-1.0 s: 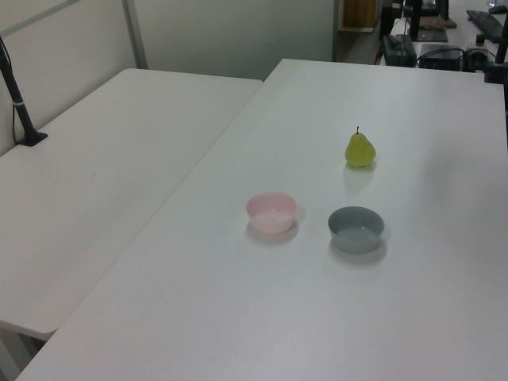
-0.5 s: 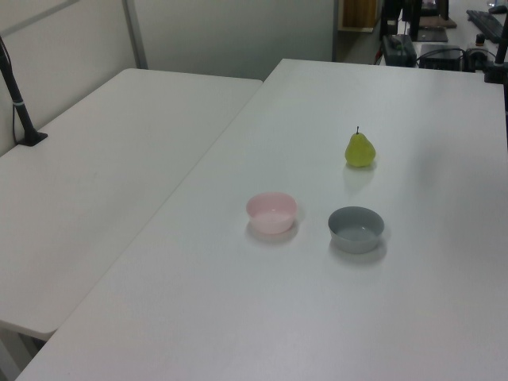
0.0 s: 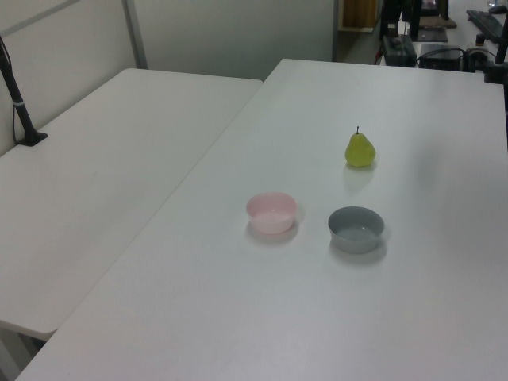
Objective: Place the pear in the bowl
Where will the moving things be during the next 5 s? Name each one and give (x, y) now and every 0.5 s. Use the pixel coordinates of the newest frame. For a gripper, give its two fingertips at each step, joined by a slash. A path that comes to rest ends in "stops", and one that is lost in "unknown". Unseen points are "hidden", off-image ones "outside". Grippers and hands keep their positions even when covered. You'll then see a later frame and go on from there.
green pear: (360, 151) (360, 151) (360, 151) (360, 151) (360, 151) (360, 151) (360, 151) (360, 151) (358, 133) (347, 114) (314, 143)
gripper: (408, 21)/(395, 36) (399, 24)/(389, 42) (387, 59)/(380, 78) (368, 85)/(361, 102) (364, 110)/(357, 128) (366, 127)/(361, 145) (364, 139)/(360, 158) (365, 145)/(364, 159) (363, 128)/(362, 141) (352, 109)/(351, 121) (321, 138)/(316, 151)

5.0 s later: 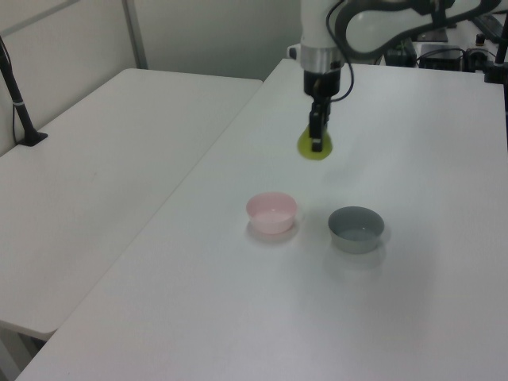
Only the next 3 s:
green pear: (315, 142) (286, 174) (277, 198) (276, 203) stops
gripper: (322, 137)/(317, 150) (293, 167)/(286, 181) (285, 193)/(277, 208) (285, 187)/(274, 206) (282, 169)/(270, 189) (326, 96)/(311, 111) (379, 58)/(365, 68)

